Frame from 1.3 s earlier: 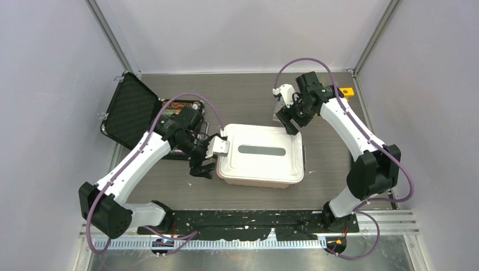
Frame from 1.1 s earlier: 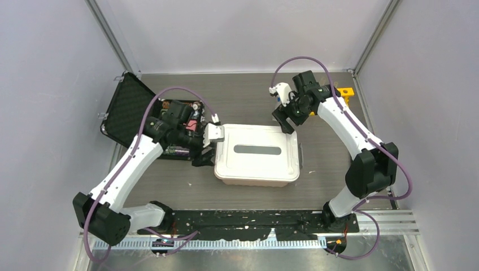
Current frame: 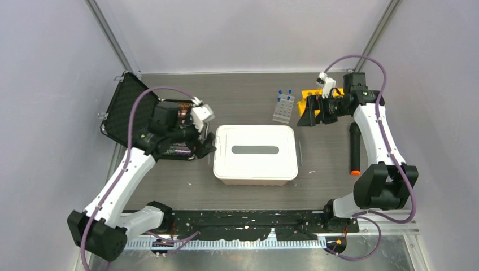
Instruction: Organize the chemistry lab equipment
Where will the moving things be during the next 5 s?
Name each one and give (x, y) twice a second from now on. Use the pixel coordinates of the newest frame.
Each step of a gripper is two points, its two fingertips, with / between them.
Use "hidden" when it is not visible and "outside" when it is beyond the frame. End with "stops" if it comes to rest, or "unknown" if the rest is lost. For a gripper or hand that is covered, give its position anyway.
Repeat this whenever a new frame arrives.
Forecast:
white lidded plastic bin: (256, 155) (256, 155) (253, 154) (252, 153) (252, 153) (253, 154) (255, 154) (253, 147) (243, 127) (238, 110) (238, 107)
robot's left gripper: (205, 130)/(217, 148) (202, 150)/(217, 152) (212, 154)/(224, 149) (213, 154)/(224, 150) (215, 153)/(222, 150) (216, 154)/(222, 153) (217, 155)/(224, 154) (217, 149)/(224, 148) (207, 127)/(214, 125) (204, 110)/(210, 109) (203, 103)/(211, 101)
robot's right gripper: (298, 125)/(312, 122) (291, 146)/(303, 148) (287, 144)/(296, 150) (287, 144)/(295, 147) (280, 147)/(289, 150) (284, 148)/(291, 149) (285, 149)/(293, 150) (284, 143)/(292, 143) (270, 119)/(278, 119) (265, 104)/(272, 104) (263, 99)/(277, 98)

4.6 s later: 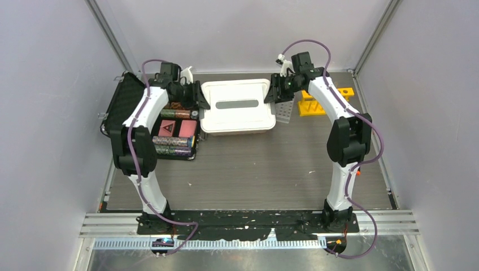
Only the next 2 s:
robot's left gripper: (204, 109)/(210, 107) (201, 100)/(213, 97) (184, 77)/(202, 79) (161, 91)/(184, 100) (165, 135)/(186, 141)
robot's right gripper: (264, 103)/(272, 103) (260, 95)/(275, 94) (265, 80)/(280, 75) (304, 98)/(326, 89) (302, 136)/(321, 128)

